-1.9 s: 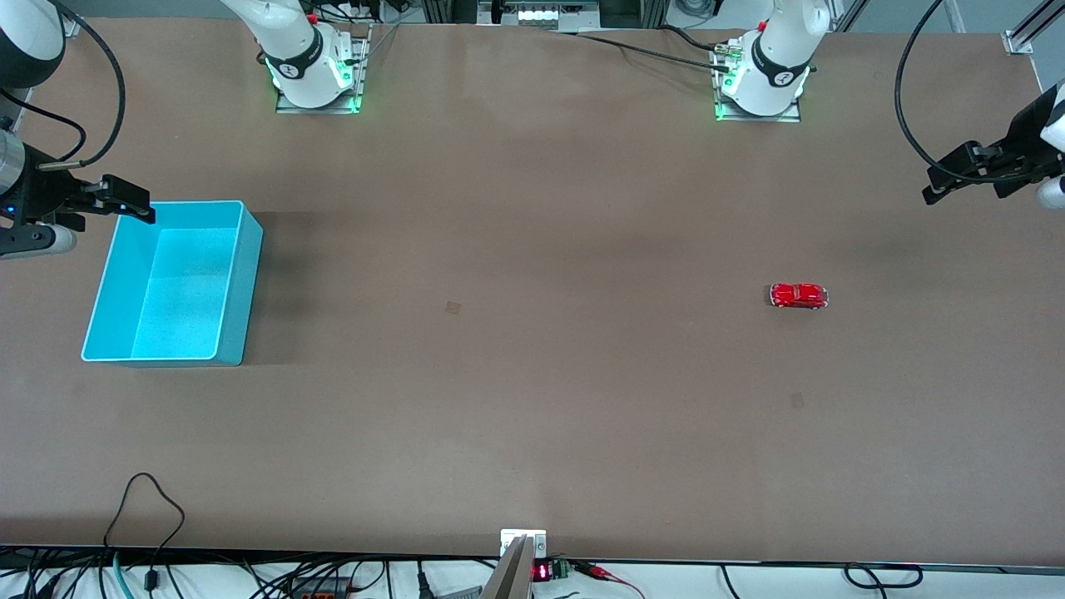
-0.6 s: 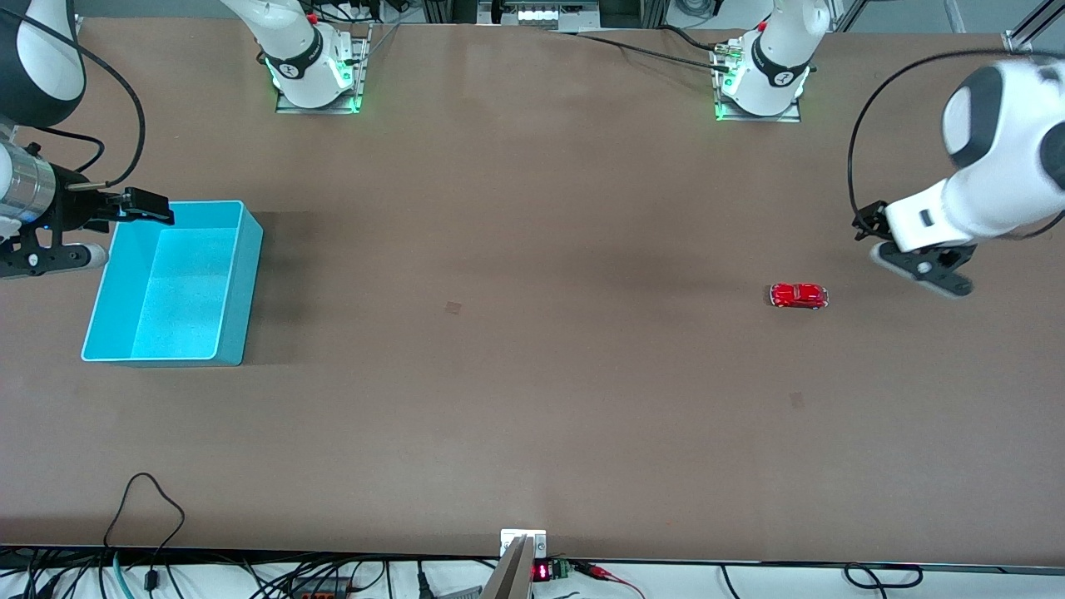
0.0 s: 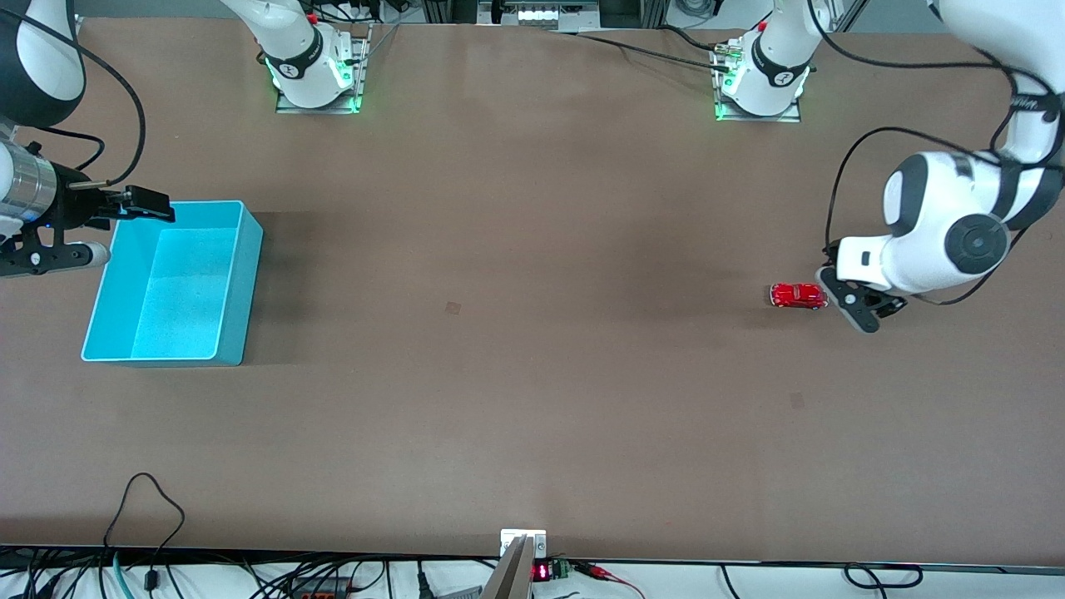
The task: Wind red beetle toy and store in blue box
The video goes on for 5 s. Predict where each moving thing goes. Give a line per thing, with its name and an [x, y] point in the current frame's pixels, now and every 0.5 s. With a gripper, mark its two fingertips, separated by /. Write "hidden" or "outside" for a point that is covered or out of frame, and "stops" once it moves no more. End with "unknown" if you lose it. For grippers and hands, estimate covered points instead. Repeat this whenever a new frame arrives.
robot's left gripper: [828, 264]/[859, 301] [816, 275]/[834, 315] [799, 269]/[809, 310] [799, 276]/[806, 314] [810, 279]/[816, 314] [810, 281]/[815, 312] [808, 279]/[813, 310] stops

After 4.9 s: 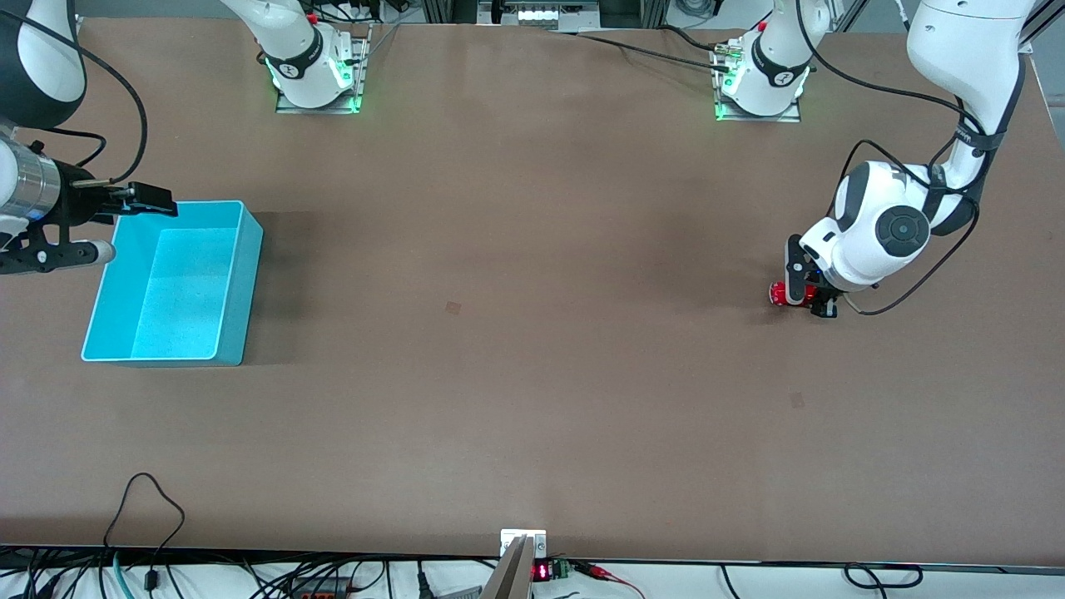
red beetle toy car: [799, 295] [801, 295] [804, 296] [817, 296] [852, 293] [859, 290] [780, 288] [621, 280] [404, 269] [302, 261] [298, 261]
robot's left gripper: [807, 284]/[808, 303] [806, 284]/[809, 303] [807, 284]/[809, 303] [820, 283]/[823, 302] [862, 281]/[866, 300] [899, 280]/[901, 299] [891, 270]/[892, 312] [872, 287]/[873, 333] [853, 305]/[876, 353] [892, 324]/[948, 350] [937, 297]/[1002, 299]

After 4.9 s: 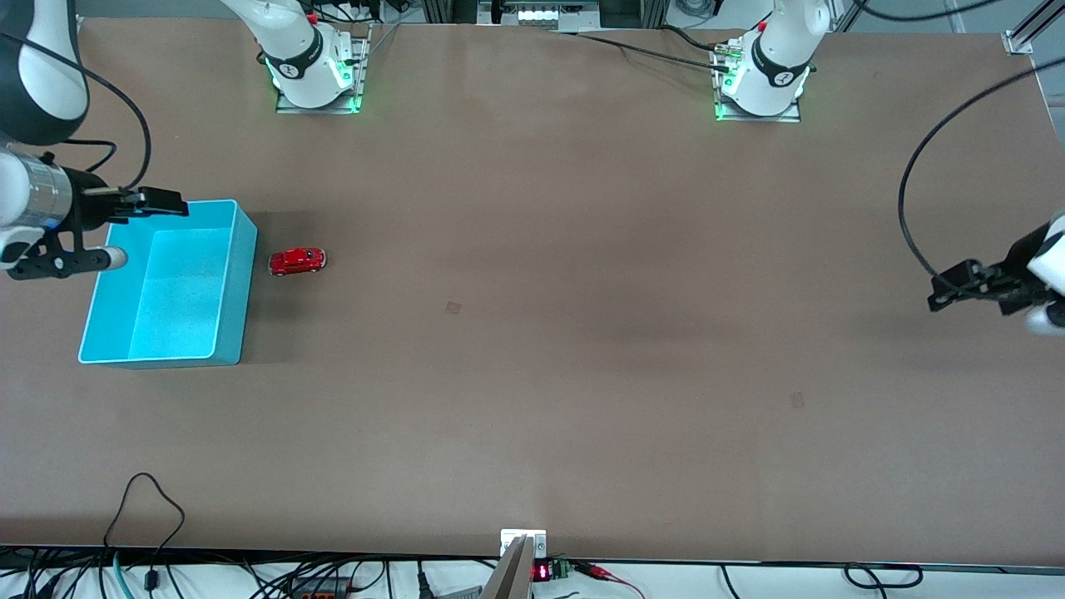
red beetle toy car: [298, 261] [298, 261] [298, 261] [298, 261] [298, 261] [298, 261] [298, 261] [291, 268] [285, 275] [251, 282] [198, 281]
robot's left gripper: [933, 304]/[998, 308] [950, 260]/[1018, 255] [928, 239]/[993, 235] [923, 225]/[988, 221] [925, 223]/[990, 219] [916, 222]/[981, 219] [914, 218]/[979, 216] [908, 218]/[973, 216] [894, 216]/[960, 216] stops
robot's right gripper: [129, 217]/[183, 210] [182, 230]/[232, 220] [231, 232]/[269, 200] [250, 246]/[273, 207] [273, 261]/[281, 221] [286, 268]/[291, 230] [294, 268]/[298, 231] [296, 267]/[298, 250] [284, 278]/[288, 262] [238, 288]/[250, 270] [175, 285]/[195, 272]

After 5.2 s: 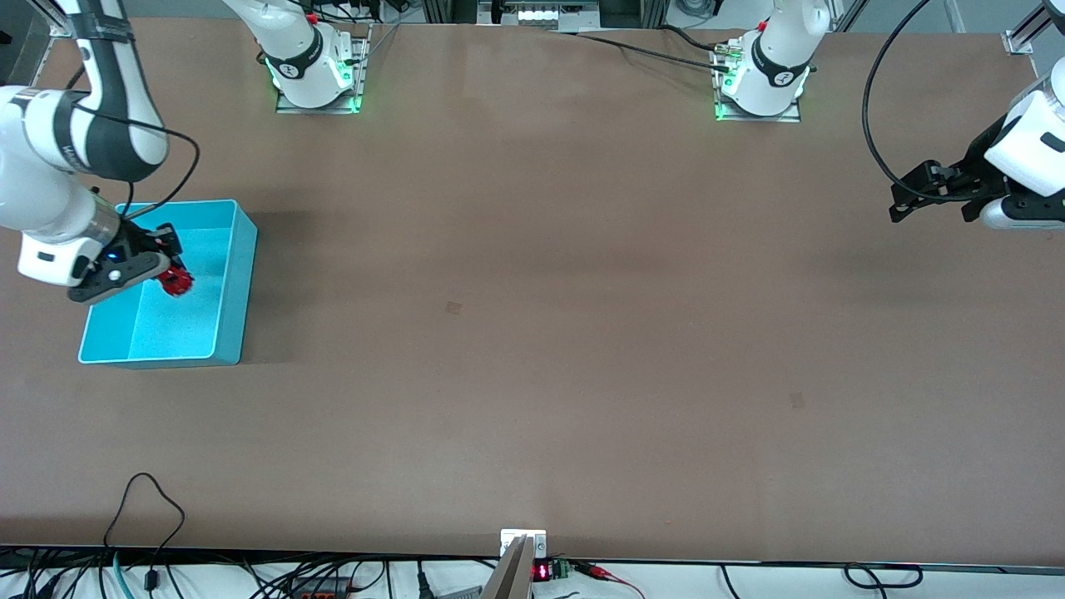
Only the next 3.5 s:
red beetle toy car: [171, 275] [172, 255] [195, 250] [202, 251] stops
robot's left gripper: [895, 215]/[961, 215] [892, 215]/[958, 215] [885, 211]/[950, 212] [879, 209]/[945, 211] [876, 208]/[941, 210] stops
robot's right gripper: [153, 272]/[175, 263] [160, 257]/[180, 256] [183, 252]/[201, 254] [182, 251]/[203, 254] [142, 261]/[187, 267] [84, 262]/[139, 267] [67, 222]/[129, 223] [56, 188]/[123, 189]

